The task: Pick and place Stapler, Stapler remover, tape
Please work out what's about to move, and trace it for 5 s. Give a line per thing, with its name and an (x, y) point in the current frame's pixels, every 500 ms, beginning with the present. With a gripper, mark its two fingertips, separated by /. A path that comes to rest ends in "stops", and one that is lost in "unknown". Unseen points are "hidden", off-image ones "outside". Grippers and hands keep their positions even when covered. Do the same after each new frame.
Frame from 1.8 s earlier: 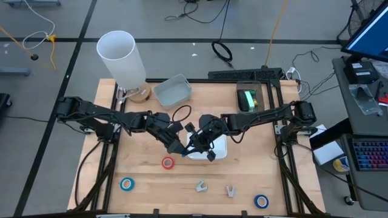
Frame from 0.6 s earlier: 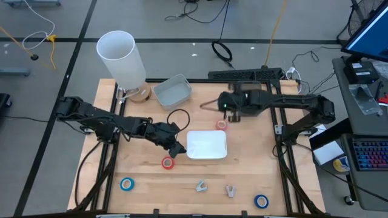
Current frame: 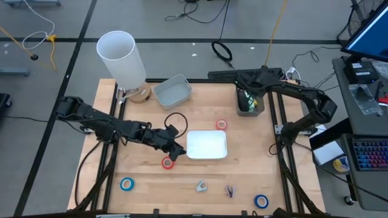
robot's left gripper: (184, 148)/(187, 152) (184, 147)/(187, 151) (184, 147)/(187, 151) (184, 149)/(187, 153) (183, 155)/(185, 160) (193, 170)/(195, 175) (199, 179)/(202, 185) (195, 177)/(199, 183) (194, 178)/(198, 183) (197, 182)/(201, 187) (199, 179)/(203, 184)
robot's right gripper: (255, 89)/(256, 87) (257, 95)/(258, 94) (255, 97)/(258, 93) (256, 96)/(260, 91) (244, 101)/(247, 96) (242, 109)/(244, 105) (249, 114)/(250, 109) (252, 117)/(253, 112) stops

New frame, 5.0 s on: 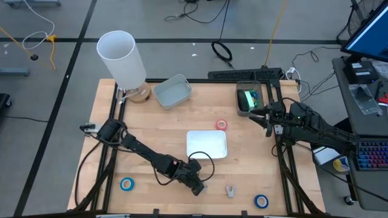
grey-blue staple remover: (201, 187) (201, 187) (208, 189) (218, 169) (226, 139) (228, 121) (227, 117) (226, 118) (226, 118) (226, 117) (230, 111)
robot's left gripper: (199, 179)/(203, 184) (201, 181)/(201, 182) (206, 187)/(206, 187) (218, 164)/(218, 164) (226, 130)/(226, 130) (225, 112)/(225, 112) (224, 111)/(224, 111) (223, 112)/(223, 112) (223, 113)/(223, 113) (223, 114)/(224, 116) (220, 115)/(224, 119)
robot's right gripper: (250, 117)/(250, 112) (250, 117)/(250, 112) (250, 117)/(250, 112) (251, 110)/(251, 105) (239, 129)/(236, 123) (237, 125)/(234, 118) (235, 120)/(233, 114) (232, 118)/(231, 115) (231, 117)/(231, 117) (231, 117)/(231, 117) (232, 113)/(232, 113)

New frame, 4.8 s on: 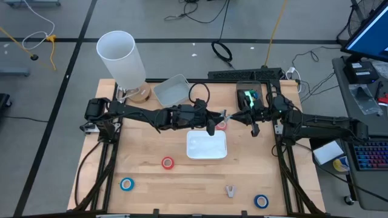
grey-blue staple remover: (226, 117) (238, 101) (246, 92) (245, 94) (236, 101) (229, 114) (220, 125) (209, 133) (202, 119) (194, 113) (200, 123)
robot's left gripper: (222, 115)/(225, 118) (220, 117)/(224, 121) (218, 121)/(222, 125) (215, 126)/(219, 130) (204, 137)/(209, 141) (200, 145)/(205, 149) (194, 153)/(199, 158) (185, 151)/(189, 157) (175, 140)/(180, 146) (164, 142)/(169, 147) (154, 140)/(160, 144)
robot's right gripper: (231, 116)/(231, 116) (235, 105)/(235, 105) (250, 95)/(250, 95) (247, 95)/(247, 95) (236, 103)/(236, 103) (231, 115)/(231, 115) (225, 134)/(225, 134) (213, 135)/(213, 135) (204, 121)/(204, 121) (197, 116)/(197, 116) (202, 124)/(202, 124)

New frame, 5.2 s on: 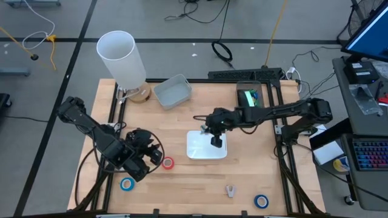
grey-blue staple remover: (204, 130) (210, 141) (212, 144) (210, 147) stops
white staple remover: (230, 191) (230, 191) (230, 191) (230, 191) (230, 191) (230, 191) (230, 191) (230, 191) (230, 191) (230, 191) (224, 179)
robot's left gripper: (154, 140)/(160, 144) (154, 140)/(160, 144) (156, 141)/(162, 146) (158, 143)/(163, 148) (158, 143)/(164, 148) (160, 145)/(165, 150) (160, 146)/(165, 151) (160, 145)/(165, 150) (160, 145)/(165, 150) (161, 141)/(167, 146) (161, 141)/(167, 146)
robot's right gripper: (204, 131)/(204, 131) (212, 143)/(212, 143) (215, 147)/(215, 147) (212, 147)/(212, 145) (221, 159)/(220, 155) (242, 183)/(239, 180) (239, 184)/(236, 181) (238, 189)/(235, 187) (236, 192)/(233, 190) (234, 192)/(233, 191) (232, 188)/(232, 188)

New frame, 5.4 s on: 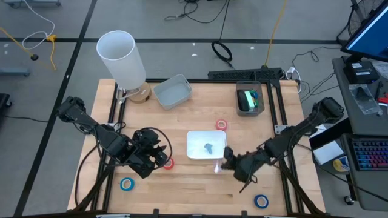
white staple remover: (218, 167) (214, 147) (207, 137) (198, 145) stops
robot's left gripper: (161, 141)/(167, 146) (161, 141)/(167, 146) (162, 140)/(167, 145) (163, 136)/(168, 141) (163, 136)/(168, 141) (163, 136)/(168, 141) (164, 144)/(169, 149) (164, 156)/(170, 161) (161, 155)/(167, 160) (160, 159)/(166, 163) (162, 162)/(164, 164)
robot's right gripper: (222, 169)/(222, 169) (218, 150)/(218, 150) (210, 137)/(210, 137) (200, 147)/(200, 147) (200, 147)/(200, 147) (200, 146)/(199, 145) (199, 143)/(198, 139) (210, 132)/(209, 128) (217, 130)/(216, 126) stops

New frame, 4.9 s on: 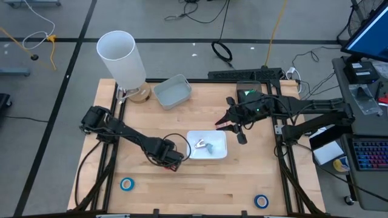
red tape roll: (168, 163) (178, 146) (184, 124) (185, 101) (185, 91) (185, 89) (184, 88) (184, 91) (184, 92) hidden (183, 93)
robot's left gripper: (161, 162)/(165, 164) (167, 161)/(168, 162) (180, 119)/(182, 120) (183, 97)/(184, 97) (183, 85)/(185, 86) (180, 83)/(181, 84) (175, 83)/(177, 83) (176, 88)/(177, 88) (178, 90)/(179, 91) (178, 89)/(184, 92) (173, 99)/(180, 104)
robot's right gripper: (217, 129)/(216, 125) (217, 129)/(216, 125) (223, 130)/(222, 126) (233, 123)/(233, 120) (239, 117)/(239, 114) (242, 114)/(241, 111) stops

